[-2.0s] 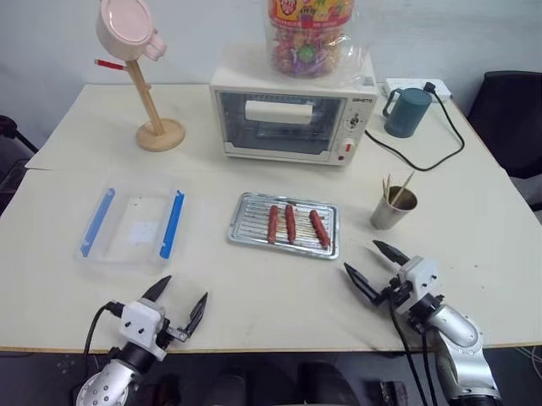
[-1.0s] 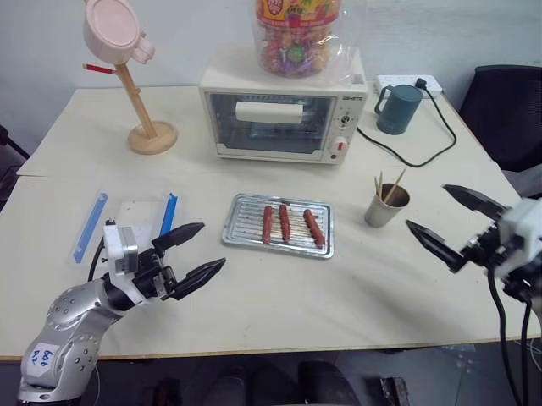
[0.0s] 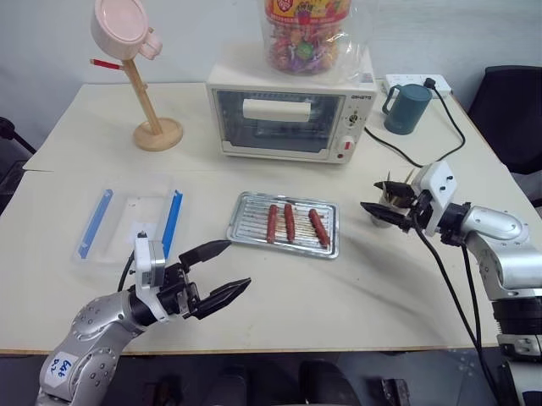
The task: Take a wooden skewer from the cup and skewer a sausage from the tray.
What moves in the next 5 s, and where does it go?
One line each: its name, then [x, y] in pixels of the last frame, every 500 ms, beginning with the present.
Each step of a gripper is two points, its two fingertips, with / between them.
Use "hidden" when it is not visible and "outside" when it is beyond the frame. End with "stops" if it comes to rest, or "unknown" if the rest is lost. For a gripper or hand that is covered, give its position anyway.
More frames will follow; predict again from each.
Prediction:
wooden skewer: [386, 198] [399, 183] [405, 135] [311, 160] [305, 168] [281, 188] [222, 234] [209, 250] [193, 265] [195, 263] [198, 262]
left gripper: [231, 242]/[251, 279] [241, 235]/[258, 277] [258, 211]/[274, 254] [285, 161]/[308, 195] [298, 165]/[313, 183] [279, 189]/[283, 193] [215, 237]/[218, 242] [208, 248]/[212, 253] [192, 264]/[196, 268] [194, 261]/[197, 266] [197, 260]/[201, 265]
right gripper: [360, 203]/[374, 184] [379, 171]/[381, 166] [400, 105]/[402, 100] [320, 111]/[324, 105] [313, 122]/[316, 116] [323, 170]/[330, 158] [351, 288]/[366, 255] [345, 265]/[362, 234] [302, 232]/[324, 209] [302, 233]/[317, 220] [306, 233]/[316, 221]

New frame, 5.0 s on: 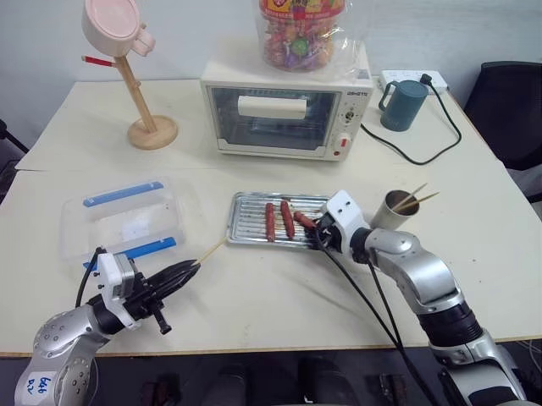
wooden skewer: [198, 262] [199, 262] [200, 260] [208, 255] [208, 254] [207, 252] [208, 251] [210, 250] [211, 250] [220, 265] [238, 271]
red sausage: [312, 226] [312, 226] [312, 228] [310, 230] [311, 227] [312, 225] [314, 224] [316, 222] [317, 219] [327, 243] [323, 262]
left gripper: [197, 260]/[201, 265] [198, 261]/[202, 265] [200, 258]/[203, 262] [208, 252]/[212, 257] [207, 251]/[211, 256] [208, 250]/[211, 255] [209, 249]/[212, 254] [210, 248]/[213, 253] [211, 247]/[214, 252] [218, 262]/[219, 269] [233, 269]/[233, 275]
right gripper: [306, 233]/[316, 221] [307, 233]/[317, 221] [315, 221]/[321, 212] [300, 228]/[312, 216] [301, 233]/[314, 213] [305, 234]/[318, 215] [306, 231]/[316, 215] [307, 227]/[315, 215] [309, 222]/[315, 212] [318, 249]/[322, 236] [313, 269]/[314, 256]

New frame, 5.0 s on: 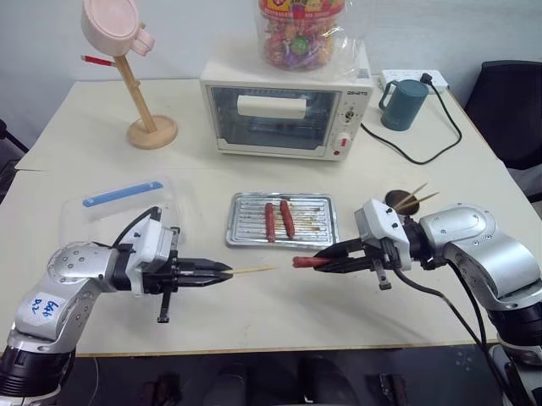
wooden skewer: [238, 271] [244, 273] [246, 273] [249, 272] [253, 272] [258, 271] [262, 270] [216, 243] [121, 208] [97, 208] [121, 228]
red sausage: [323, 262] [314, 267] [313, 267] [312, 267] [312, 267] [305, 266] [299, 265] [244, 230] [134, 186] [120, 192] [146, 216]
left gripper: [233, 269]/[233, 275] [237, 271]/[237, 277] [239, 270]/[239, 277] [241, 270]/[241, 276] [245, 271]/[245, 277] [250, 269]/[250, 275] [256, 267]/[256, 274] [208, 245]/[211, 251] [115, 217]/[120, 218] [89, 213]/[93, 217] [96, 204]/[104, 219]
right gripper: [313, 269]/[314, 256] [306, 275]/[306, 261] [304, 274]/[305, 261] [303, 274]/[304, 260] [302, 274]/[302, 261] [297, 278]/[295, 258] [292, 281]/[288, 254] [324, 270]/[326, 224] [331, 265]/[343, 215] [327, 266]/[341, 217] [327, 268]/[340, 219]

